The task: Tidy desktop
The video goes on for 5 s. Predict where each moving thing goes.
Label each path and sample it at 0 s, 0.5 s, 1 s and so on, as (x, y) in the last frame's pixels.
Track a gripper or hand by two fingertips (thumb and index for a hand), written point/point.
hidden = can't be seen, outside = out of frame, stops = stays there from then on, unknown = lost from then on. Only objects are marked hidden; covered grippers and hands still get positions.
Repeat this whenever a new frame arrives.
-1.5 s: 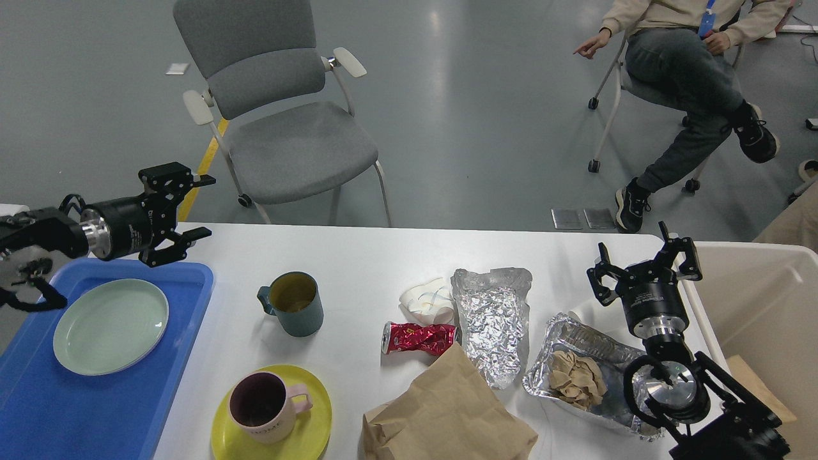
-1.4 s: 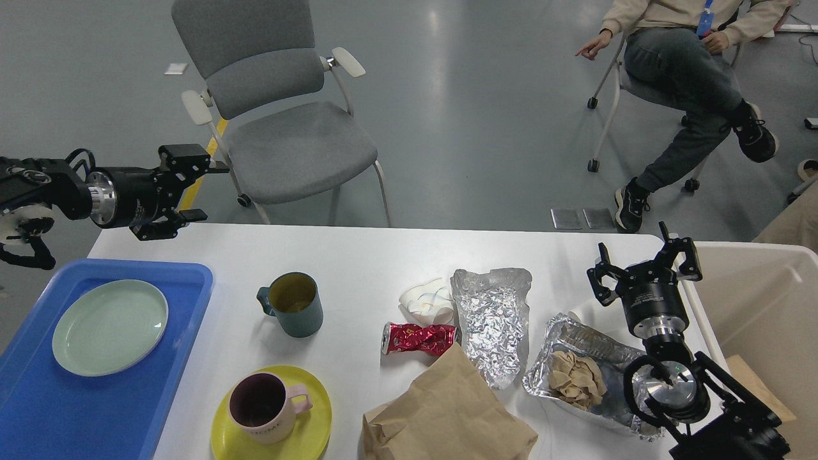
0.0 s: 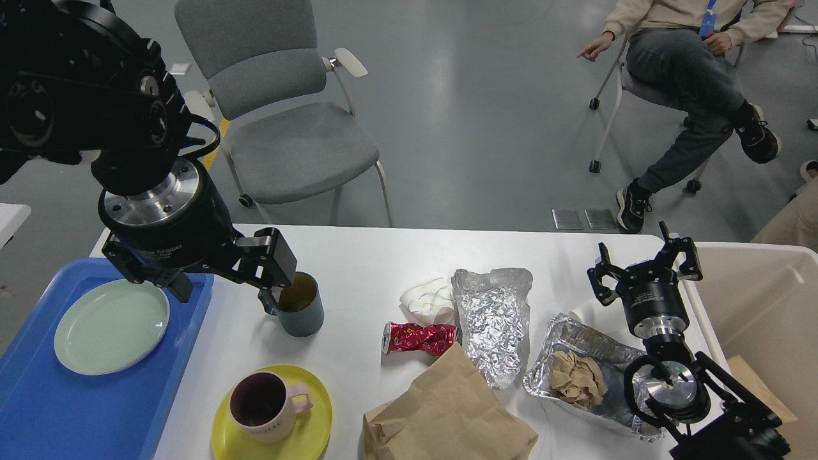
pink mug: (266, 406) (266, 406) (266, 406) (266, 406) (261, 408) (247, 393) (231, 343) (207, 312) (73, 356) (15, 397) (20, 404)
hand on the left: (594, 55)/(578, 56) (597, 57)/(581, 61) (599, 57)/(583, 63) (600, 58)/(585, 65) (602, 59)/(590, 67) (643, 43)/(639, 52) (716, 11)/(722, 19) outside outside outside outside
robot's left gripper: (271, 294)/(191, 291) (246, 351)/(180, 356) (250, 397)/(192, 402) (257, 407)/(221, 410) (227, 419)/(227, 419) (221, 409)/(221, 409) (204, 331)/(204, 331) (160, 310)/(160, 310) outside outside outside

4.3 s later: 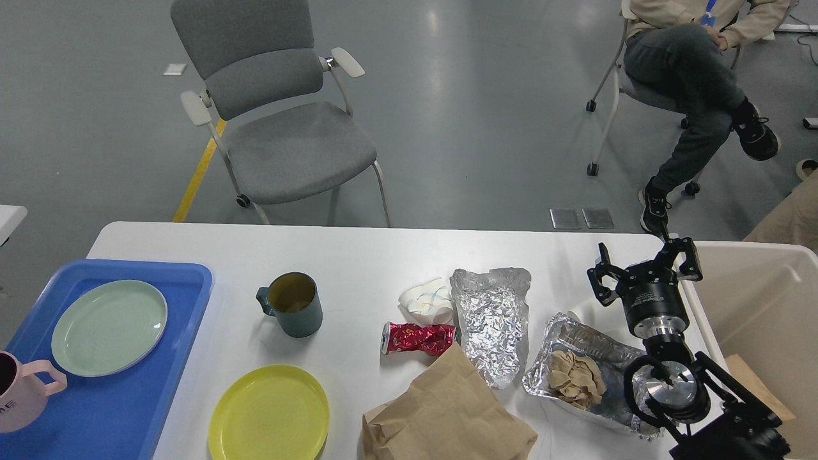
pink mug: (15, 392) (14, 403) (30, 405) stops
hand on the left: outside outside outside (726, 34)/(729, 46) (721, 28)/(724, 40) (714, 22)/(717, 34) (710, 24)/(712, 36) (706, 26)/(708, 38) (691, 22)/(691, 34) (669, 16)/(668, 27) (661, 12)/(659, 23)
hand on the right: (711, 31)/(716, 41) outside outside (727, 34)/(722, 47) (721, 31)/(714, 43) (716, 28)/(706, 40) (713, 30)/(703, 42) (710, 31)/(699, 43) (691, 28)/(682, 39) (671, 22)/(663, 32) (663, 19)/(655, 29)
robot's left gripper: outside outside (19, 400)/outside (11, 382)/outside (123, 263)/(57, 281) (274, 251)/(200, 258) (281, 254)/(209, 265) (276, 272)/(225, 294) (291, 295)/(249, 321) (295, 299)/(255, 325) (288, 318)/(277, 325)

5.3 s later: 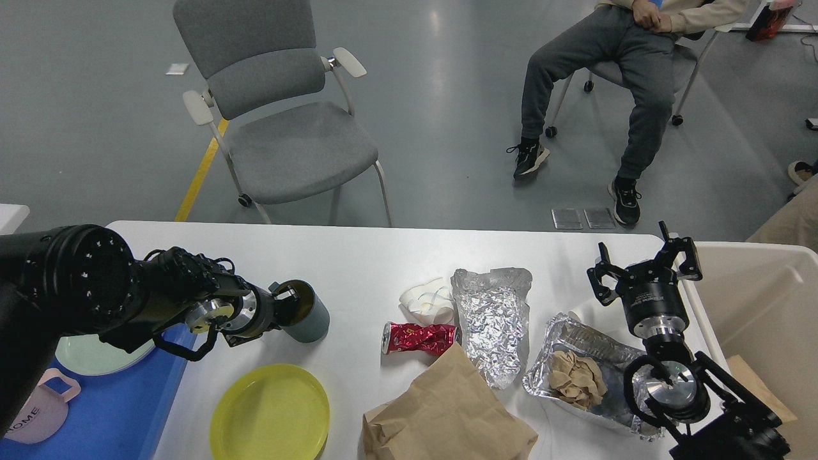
dark teal mug: (300, 310) (293, 295) (271, 281) (216, 309) (148, 361) (111, 395) (103, 408) stops
hand on the left: (658, 10)/(657, 22) (668, 15)/(666, 27) (678, 20)/(677, 33) (681, 22)/(679, 34) (679, 21)/(677, 34) stops
hand on the right: (661, 18)/(653, 28) (670, 22)/(663, 32) (681, 27)/(673, 37) stops
robot's left gripper: (284, 322)/(284, 322) (282, 313)/(282, 313) (244, 279)/(244, 279) (193, 292)/(193, 292) (116, 376)/(116, 376) (85, 408)/(85, 408) (105, 410)/(56, 414) (100, 403)/(37, 409) (96, 396)/(32, 404) (133, 309)/(62, 300) (272, 254)/(194, 244)

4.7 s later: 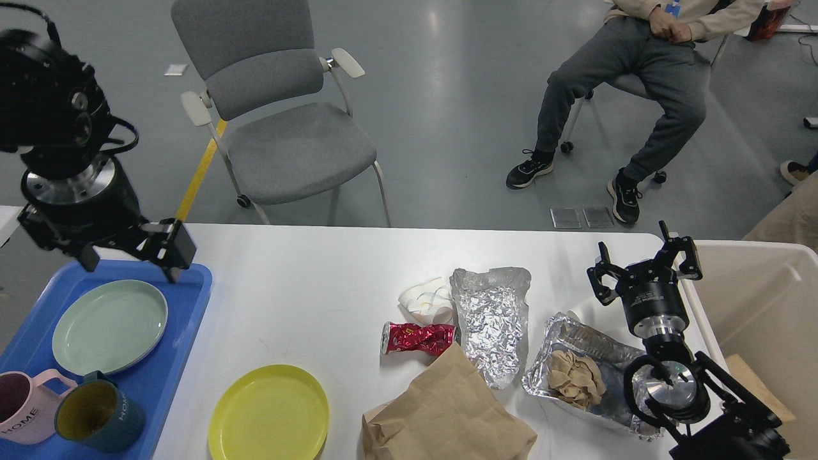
yellow plate: (271, 417) (271, 417) (271, 417) (271, 417) (271, 417) (271, 417) (271, 417) (271, 417) (271, 417) (269, 403) (265, 356)
robot's left gripper: (196, 261)/(120, 251) (281, 270)/(202, 269) (261, 296)/(186, 304) (246, 371)/(184, 390) (241, 422)/(186, 448) (240, 425)/(211, 439) (219, 429)/(196, 437) (220, 441)/(204, 447) (220, 443)/(215, 445) (219, 446)/(219, 446) (208, 433)/(208, 433)

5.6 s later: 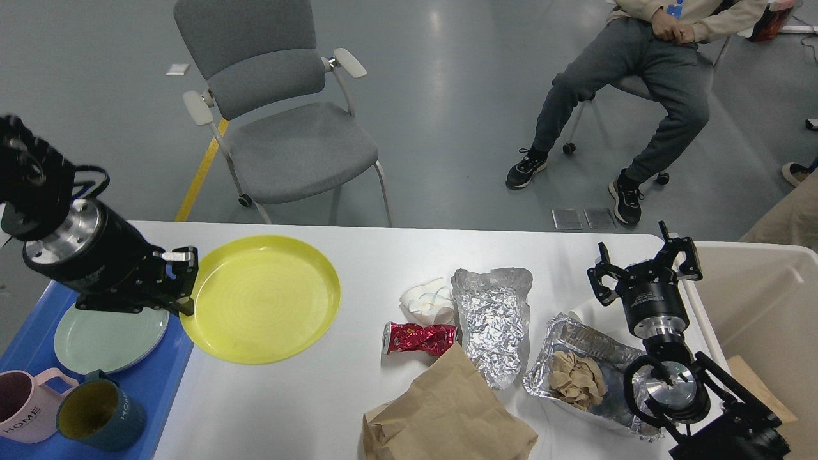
yellow plate: (259, 299) (243, 246) (131, 256) (93, 305) (102, 307) (111, 325) stops
robot's left gripper: (192, 300)/(192, 300) (174, 252)/(174, 252) (48, 298)/(48, 298) (43, 338)/(43, 338) (61, 337)/(45, 350) (66, 297)/(20, 339) (100, 113)/(115, 168) (134, 143)/(189, 173) (173, 207)/(228, 229) (164, 196)/(220, 217) (175, 214)/(228, 235)

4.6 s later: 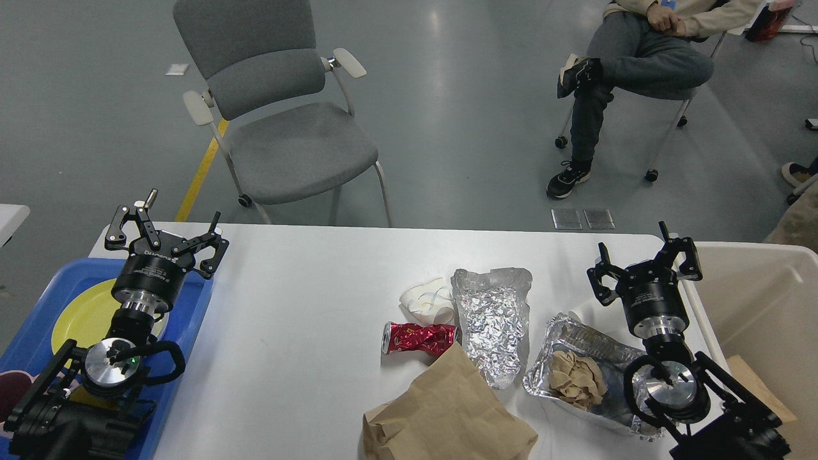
robot's left gripper: (161, 187)/(217, 208) (176, 213)/(229, 234) stops
robot's right gripper: (659, 217)/(604, 236) (659, 217)/(604, 237) (659, 217)/(604, 236) (659, 217)/(604, 236) (661, 207)/(605, 227) (732, 177)/(670, 198) (701, 205)/(645, 228) (685, 184)/(631, 213) (671, 185)/(626, 222) (593, 167)/(610, 210) (551, 242)/(609, 258)

